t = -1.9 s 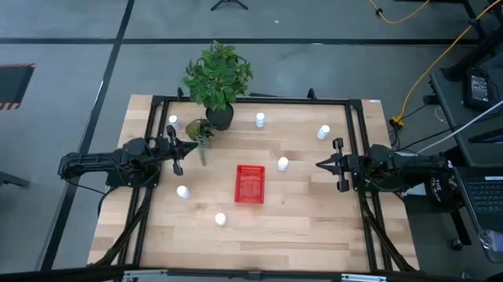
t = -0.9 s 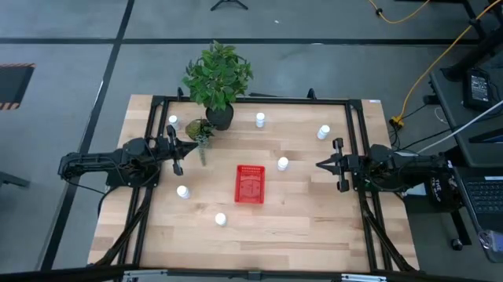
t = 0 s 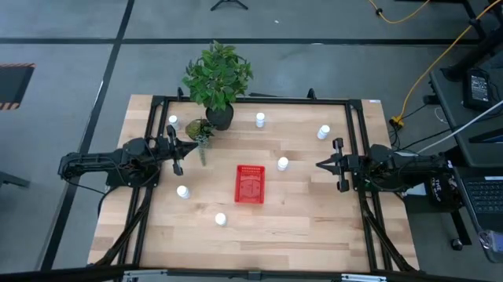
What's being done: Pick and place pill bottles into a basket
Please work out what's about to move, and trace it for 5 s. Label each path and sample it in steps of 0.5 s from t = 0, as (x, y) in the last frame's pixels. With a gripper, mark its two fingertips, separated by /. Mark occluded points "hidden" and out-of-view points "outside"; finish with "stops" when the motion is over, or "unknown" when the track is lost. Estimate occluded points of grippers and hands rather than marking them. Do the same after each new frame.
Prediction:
robot's left gripper: (198, 144)/(198, 145) (198, 144)/(198, 145) (198, 144)/(198, 145) (198, 144)/(198, 145) (198, 144)/(198, 144) (198, 144)/(198, 144) (198, 144)/(198, 144) (199, 140)/(199, 140) (206, 132)/(206, 132) stops
robot's right gripper: (317, 166)/(316, 165) (317, 166)/(316, 165) (317, 166)/(316, 165) (317, 166)/(316, 165) (317, 166)/(316, 165) (316, 166)/(316, 165) (317, 152)/(317, 151) (317, 141)/(317, 140) (311, 132)/(311, 132) (323, 129)/(323, 128) (319, 132)/(326, 127)

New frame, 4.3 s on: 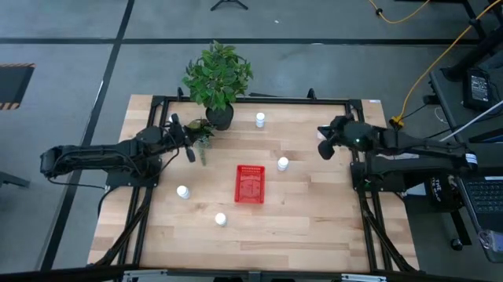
robot's right gripper: (319, 129)/(319, 129) (320, 131)/(324, 128) (320, 130)/(332, 123) (319, 131)/(332, 125) (320, 133)/(334, 129) stops

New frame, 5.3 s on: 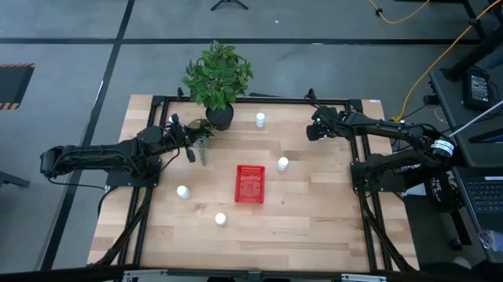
white pill bottle: (323, 132) (323, 132) (309, 134) (295, 136) (281, 140) (271, 151) (266, 164) (262, 168) (258, 172) stops
robot's right gripper: (320, 131)/(329, 129) (321, 131)/(328, 129) (309, 136)/(314, 133) (297, 134)/(301, 129) (283, 141)/(286, 135) (274, 154)/(274, 147) (272, 166)/(272, 158) (263, 171)/(263, 163) (259, 175)/(258, 167) stops

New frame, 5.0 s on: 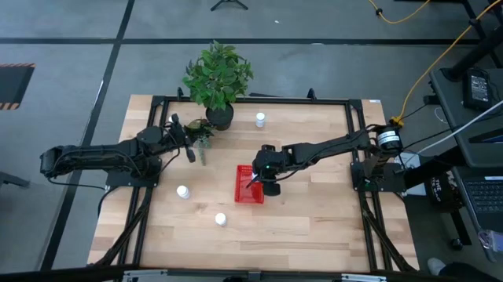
robot's left gripper: (206, 130)/(206, 130) (206, 130)/(206, 130) (206, 130)/(206, 130) (206, 130)/(206, 130) (206, 130)/(206, 130) (206, 136)/(206, 136) (206, 135)/(206, 137) (204, 128)/(209, 140) (198, 121)/(206, 132) (188, 116)/(199, 124) (178, 120)/(190, 126)
robot's right gripper: (258, 178)/(257, 170) (258, 177)/(258, 169) (259, 178)/(258, 168) (257, 177)/(257, 167) (249, 177)/(246, 166) (250, 162)/(249, 159) (260, 152)/(260, 150) (263, 144)/(263, 142) (266, 133)/(267, 133) (268, 130)/(268, 129) (267, 130)/(268, 129)

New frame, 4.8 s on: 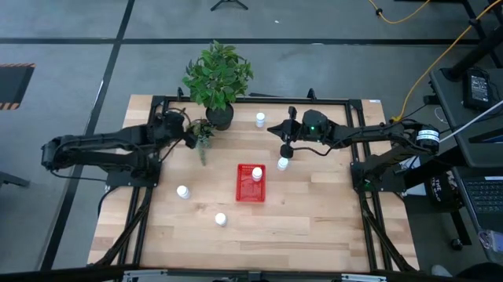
robot's left gripper: (182, 119)/(194, 126) (170, 124)/(183, 127) (170, 122)/(183, 124) (169, 120)/(182, 121) stops

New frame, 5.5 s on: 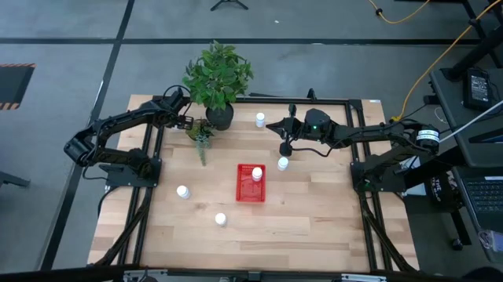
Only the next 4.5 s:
robot's left gripper: (170, 121)/(180, 123) (171, 121)/(179, 122) (172, 121)/(178, 122) (171, 120)/(180, 122) (171, 120)/(180, 121) (171, 119)/(179, 120) (172, 119)/(179, 120) (175, 122)/(181, 124) (178, 118)/(184, 120) (192, 125)/(197, 129)

